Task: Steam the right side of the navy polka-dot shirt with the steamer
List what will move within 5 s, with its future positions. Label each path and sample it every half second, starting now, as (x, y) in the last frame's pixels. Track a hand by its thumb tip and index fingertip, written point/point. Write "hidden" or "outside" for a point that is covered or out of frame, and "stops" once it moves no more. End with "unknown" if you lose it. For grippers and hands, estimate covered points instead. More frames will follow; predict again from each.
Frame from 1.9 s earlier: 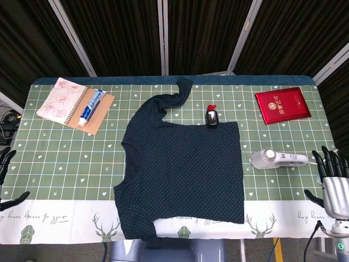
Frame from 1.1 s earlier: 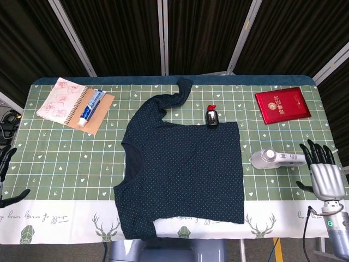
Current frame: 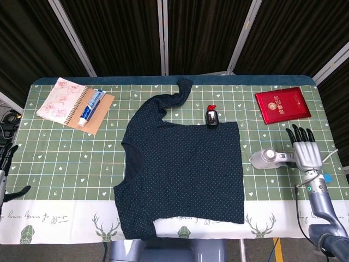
white handheld steamer: (276, 159) (276, 158) (275, 155) (269, 152) (237, 154) (201, 172) (192, 183) (207, 177) (224, 172) (216, 181) (204, 198)
right robot hand: (286, 163)/(286, 128) (284, 160)/(282, 131) (280, 158)/(280, 145) (274, 155)/(272, 143) (244, 155)/(238, 144) (209, 169)/(198, 157) (198, 180)/(187, 168) (213, 176)/(203, 163) (231, 172)/(222, 159) (224, 180)/(213, 167) (212, 196)/(200, 183)

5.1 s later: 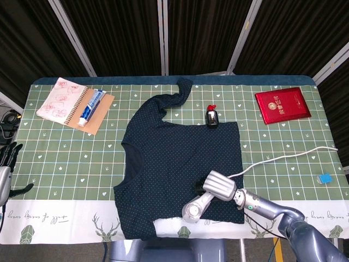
white handheld steamer: (201, 202) (219, 190) (238, 174) (218, 185) (206, 191) (211, 184) (220, 175) (219, 179) (215, 182) (234, 158) (267, 141)
right robot hand: (209, 200)/(197, 188) (226, 187)/(215, 174) (245, 174)/(236, 160) (225, 184)/(214, 170) (214, 188)/(202, 176) (219, 181)/(207, 169) (228, 174)/(217, 161) (226, 178)/(216, 165) (223, 181)/(211, 168) (242, 159)/(234, 145) (272, 144)/(270, 132)

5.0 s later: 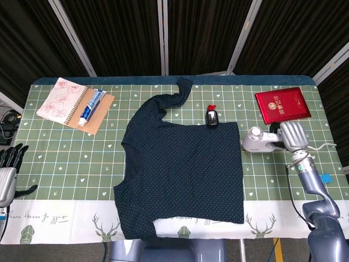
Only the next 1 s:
white handheld steamer: (267, 141) (268, 147) (267, 150)
right robot hand: (272, 144)/(270, 132) (273, 150)/(269, 135) (272, 157)/(266, 124)

